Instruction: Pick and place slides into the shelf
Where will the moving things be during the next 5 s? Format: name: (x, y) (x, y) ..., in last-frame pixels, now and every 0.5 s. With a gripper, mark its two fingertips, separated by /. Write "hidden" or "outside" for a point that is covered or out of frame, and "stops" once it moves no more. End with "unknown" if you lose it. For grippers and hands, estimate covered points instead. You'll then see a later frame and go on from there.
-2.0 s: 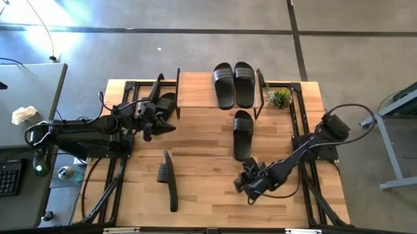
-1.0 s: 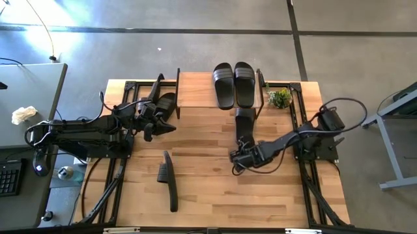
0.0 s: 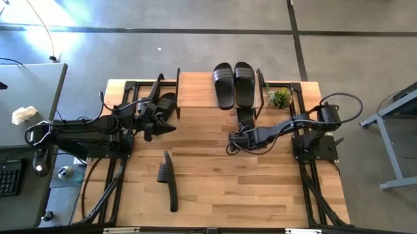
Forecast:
black slide sandal: (169, 180) (169, 180) (169, 180) (169, 180) (169, 180) (169, 180) (169, 180) (169, 180) (169, 180) (170, 179) (176, 173)
robot's left gripper: (176, 129)/(176, 129) (176, 129)/(176, 129) (173, 135)/(173, 135) (146, 162)/(146, 162) (153, 165)/(153, 165) (151, 169)/(151, 169) (151, 178)/(151, 180) (153, 176)/(157, 186) (159, 169)/(165, 177) (162, 169)/(163, 171) (168, 163)/(169, 163)
robot's right gripper: (242, 130)/(242, 130) (241, 130)/(241, 130) (230, 142)/(230, 142) (223, 152)/(223, 152) (224, 152)/(224, 152) (224, 155)/(224, 155) (225, 155)/(225, 155) (226, 154)/(226, 154) stops

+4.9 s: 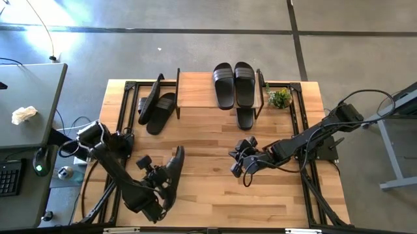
black slide sandal: (173, 177) (191, 160) (199, 150) (213, 153) (217, 152) (221, 150) (223, 146) (224, 146) (224, 144) stops
robot's left gripper: (166, 166)/(167, 166) (183, 149)/(183, 149) (190, 139)/(190, 139) (206, 143)/(206, 143) (210, 141)/(210, 141) (213, 140)/(213, 140) (217, 136)/(217, 136) stops
robot's right gripper: (229, 154)/(229, 154) (235, 167)/(235, 167) (253, 174)/(253, 173) (257, 171)/(257, 171) (246, 182)/(247, 181) (234, 172)/(237, 170) (226, 170)/(230, 167) (225, 172)/(229, 170) (226, 170)/(230, 168) (223, 166)/(228, 164) (223, 162)/(227, 160)

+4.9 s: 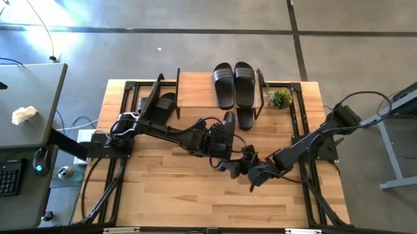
black slide sandal: (225, 141) (219, 140) (212, 138) stops
robot's left gripper: (219, 134)/(219, 134) (218, 136)/(219, 137) (208, 141)/(212, 147) (196, 147)/(199, 153) (184, 152)/(187, 158) (189, 159)/(192, 164) (191, 150)/(194, 153) (197, 148)/(199, 151) (200, 150)/(203, 153) stops
robot's right gripper: (223, 162)/(227, 161) (226, 161)/(227, 161) (230, 162)/(230, 162) (236, 169)/(236, 169) (232, 166)/(237, 163) (224, 170)/(229, 166) (218, 171)/(222, 168) (224, 158)/(227, 158) (221, 152)/(225, 152) (219, 151)/(223, 151) (212, 153)/(216, 153)

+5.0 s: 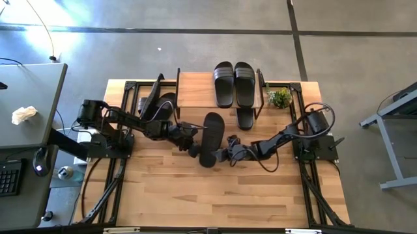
black slide sandal: (212, 140) (209, 140) (219, 141) (226, 140) (224, 143) (222, 142) (219, 145) (217, 149) (215, 155) (213, 158) (212, 159)
robot's left gripper: (201, 151)/(204, 153) (200, 154)/(203, 157) (198, 167)/(199, 170) (193, 165)/(192, 169) (191, 166)/(190, 170) (191, 159)/(191, 163) (191, 151)/(193, 155) (195, 155)/(197, 159) stops
robot's right gripper: (212, 153)/(216, 153) (211, 153)/(212, 153) (218, 158)/(219, 157) (232, 155)/(233, 154) (237, 155)/(238, 154) (235, 151)/(235, 149) (229, 152)/(231, 147) (224, 164)/(225, 159) (222, 170)/(223, 164) (221, 177)/(222, 168) (223, 173)/(224, 165)

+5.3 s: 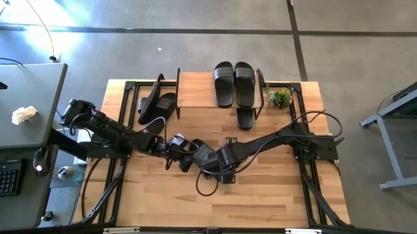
black slide sandal: (211, 161) (211, 161) (211, 161) (213, 160) (217, 159) (222, 159) (226, 158) stops
robot's left gripper: (192, 156)/(195, 160) (184, 169)/(187, 173) (188, 169)/(191, 173) (196, 158)/(199, 162) (211, 153)/(214, 156) (212, 154)/(215, 157) (209, 165)/(212, 169) (210, 164)/(213, 168) (210, 158)/(213, 162) stops
robot's right gripper: (229, 163)/(229, 157) (230, 160)/(230, 160) (233, 168)/(233, 168) (235, 169)/(235, 169) (235, 175)/(235, 175) (238, 172)/(238, 172) (239, 156)/(239, 156) (237, 151)/(237, 151) (245, 155)/(245, 155) (244, 187)/(244, 187) (229, 192)/(229, 192)

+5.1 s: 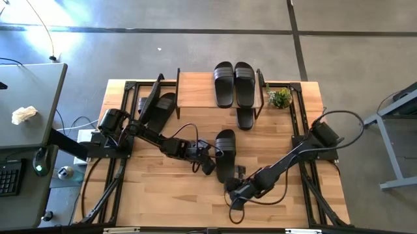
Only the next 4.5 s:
black slide sandal: (225, 156) (225, 149) (225, 141) (225, 133) (225, 125) (226, 120) (226, 115) (226, 110) stops
robot's left gripper: (210, 158)/(213, 162) (211, 156)/(214, 159) (212, 151)/(215, 155) (212, 146)/(215, 149) (213, 137)/(217, 140) (214, 127)/(218, 130) (214, 123)/(218, 126) (210, 121)/(214, 124) (210, 120)/(214, 123) (211, 125)/(215, 127)
robot's right gripper: (228, 189)/(228, 189) (227, 181)/(227, 181) (226, 168)/(226, 168) (225, 158)/(225, 158) (227, 148)/(227, 148) (228, 139)/(228, 139) (231, 133)/(231, 133) (233, 132)/(233, 132) (246, 137)/(246, 137) (247, 154)/(247, 154)

